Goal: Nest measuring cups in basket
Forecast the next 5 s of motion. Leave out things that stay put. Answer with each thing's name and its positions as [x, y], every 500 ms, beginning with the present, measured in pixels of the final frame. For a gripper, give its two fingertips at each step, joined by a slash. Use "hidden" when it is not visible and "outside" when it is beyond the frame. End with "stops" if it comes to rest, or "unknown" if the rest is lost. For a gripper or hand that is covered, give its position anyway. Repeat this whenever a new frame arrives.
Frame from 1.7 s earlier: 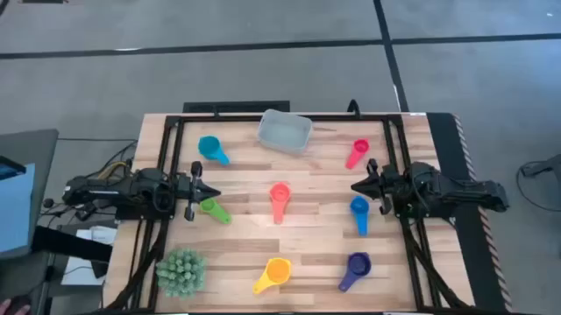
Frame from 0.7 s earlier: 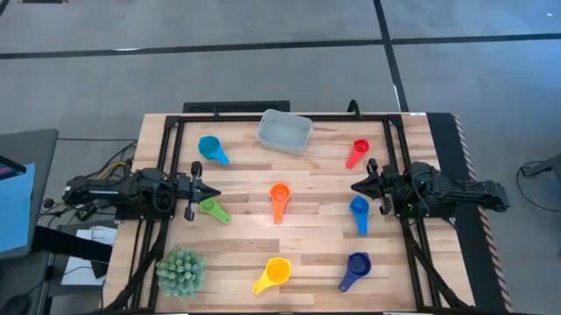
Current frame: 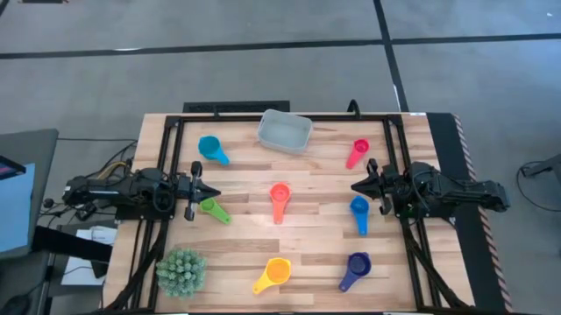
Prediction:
yellow measuring cup: [274, 274] [274, 274] [274, 274] [274, 274] [274, 274] [274, 274] [275, 274] [275, 272] [274, 253] [259, 205] [243, 156]
robot's left gripper: [220, 193]/[220, 193] [218, 170]/[218, 170] [218, 161]/[218, 161] [224, 153]/[225, 153] [238, 195]/[239, 199] [236, 214]/[238, 219] [234, 215]/[236, 220] [229, 219]/[231, 224] [236, 216]/[238, 221] [231, 190]/[233, 194] [205, 151]/[209, 153]
robot's right gripper: [352, 189]/[351, 186] [352, 189]/[351, 186] [360, 152]/[360, 151] [341, 167]/[341, 167] [307, 207]/[311, 203] [302, 253]/[309, 248] [280, 266]/[291, 258] [285, 266]/[292, 261] [284, 242]/[284, 241] [265, 189]/[265, 189] [244, 139]/[244, 139]

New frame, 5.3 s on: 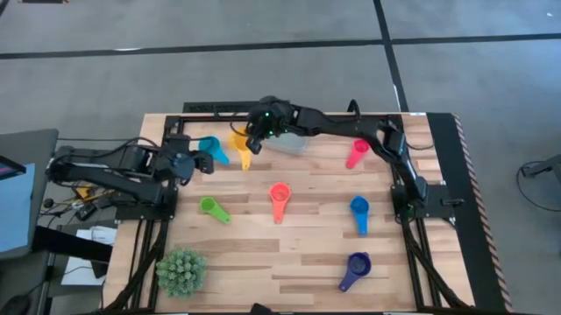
yellow measuring cup: [241, 144] [231, 146] [219, 145] [217, 147] [218, 147] [218, 146] [216, 144] [207, 139] [210, 145] [210, 149] [210, 152]
robot's left gripper: [205, 150]/[208, 151] [211, 158]/[214, 158] [205, 161]/[209, 161] [201, 151]/[205, 151] [207, 140]/[216, 140] [205, 135]/[211, 136] [207, 138]/[207, 138] [194, 135]/[194, 135] [198, 143]/[198, 143] [198, 147]/[201, 146] [208, 164]/[212, 164]
robot's right gripper: [244, 132]/[244, 131] [233, 135]/[233, 134] [219, 130]/[220, 129] [221, 138]/[221, 137] [222, 138]/[223, 138] [222, 135]/[223, 135] [221, 136]/[221, 136] [223, 133]/[227, 129] [226, 136]/[233, 130] [228, 138]/[234, 131] [237, 155]/[241, 148]

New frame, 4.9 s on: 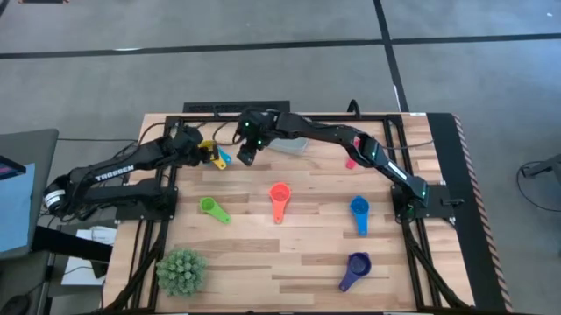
gray plastic basket: [284, 132] [283, 132] [282, 132] [281, 132] [281, 132] [281, 132] [278, 133] [274, 134] [270, 136] [270, 136] [271, 130]
robot's left gripper: [207, 157]/[212, 157] [207, 171]/[210, 170] [213, 165]/[214, 165] [218, 161]/[220, 161] [214, 161]/[216, 160] [213, 162]/[215, 161] [213, 161]/[214, 161] [213, 161]/[214, 160] [214, 160]/[216, 160] [200, 168]/[200, 168] [200, 167]/[200, 167]
robot's right gripper: [240, 154]/[245, 147] [231, 151]/[234, 148] [232, 151]/[234, 149] [231, 160]/[232, 157] [228, 150]/[229, 147] [229, 146]/[229, 145] [233, 146]/[233, 146] [230, 155]/[230, 155] [229, 162]/[229, 162] [233, 165]/[233, 165] [246, 147]/[246, 147]

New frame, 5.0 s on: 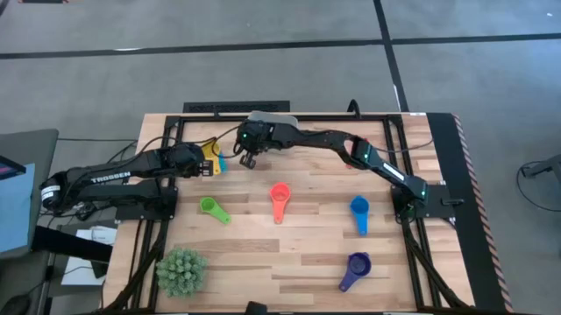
dark purple measuring cup: [356, 270] [356, 270] [356, 270] [356, 270] [356, 270] [356, 270] [356, 270] [356, 270] [356, 270] [356, 270] [323, 235]
robot's left gripper: [200, 167]/[200, 167] [207, 174]/[207, 174] [210, 170]/[210, 170] [214, 168]/[214, 168] [217, 171]/[217, 171] [209, 168]/[209, 168] [211, 167]/[211, 167] [217, 165]/[219, 167] [225, 169]/[228, 172] stops
robot's right gripper: [246, 147]/[246, 147] [226, 162]/[226, 162] [226, 158]/[226, 158] [227, 164]/[227, 164] [234, 163]/[234, 162] [264, 145]/[265, 143] [304, 177]/[305, 177] [350, 234]/[361, 232] [362, 263]/[374, 261] [361, 263]/[367, 261] [334, 235]/[335, 235]

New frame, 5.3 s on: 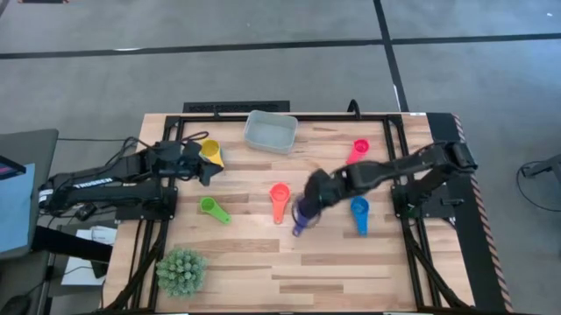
dark purple measuring cup: [303, 214] [282, 185] [260, 156] [250, 141] [242, 139] [214, 141] [207, 147] stops
robot's left gripper: [221, 165]/[223, 167] [236, 157]/[238, 159] [241, 141]/[246, 145] [245, 147]/[250, 150] [247, 151]/[248, 151] [215, 149]/[216, 149] [214, 151]/[214, 151] [213, 152]/[213, 152] [216, 153]/[218, 149] [206, 153]/[210, 151] [202, 174]/[205, 173]
robot's right gripper: [313, 203]/[313, 203] [293, 159]/[293, 159] [261, 140]/[262, 139] [256, 130]/[256, 130] [254, 132]/[255, 131] [261, 123]/[265, 118] [261, 125]/[266, 119] [261, 125]/[266, 119] [262, 126]/[267, 120] [263, 129]/[268, 123] [233, 158]/[234, 156]

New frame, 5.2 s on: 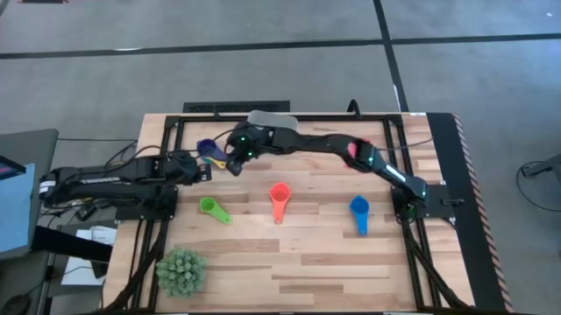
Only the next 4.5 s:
gray plastic basket: [271, 131] [268, 133] [265, 136] [264, 136] [274, 130] [285, 129] [294, 136] [292, 136] stops
robot's left gripper: [203, 173]/[203, 173] [200, 170]/[200, 170] [205, 166]/[205, 166] [210, 162]/[210, 162] [209, 157]/[209, 157] [208, 156]/[208, 156] [208, 157]/[208, 157] [203, 158]/[203, 158] stops
robot's right gripper: [227, 158]/[227, 158] [231, 158]/[231, 158] [228, 156]/[228, 156] [226, 164]/[226, 164] [248, 140]/[248, 140] [248, 140]/[248, 139] [272, 134]/[272, 134] [278, 143]/[278, 143] [260, 142]/[260, 142] [289, 149]/[289, 149]

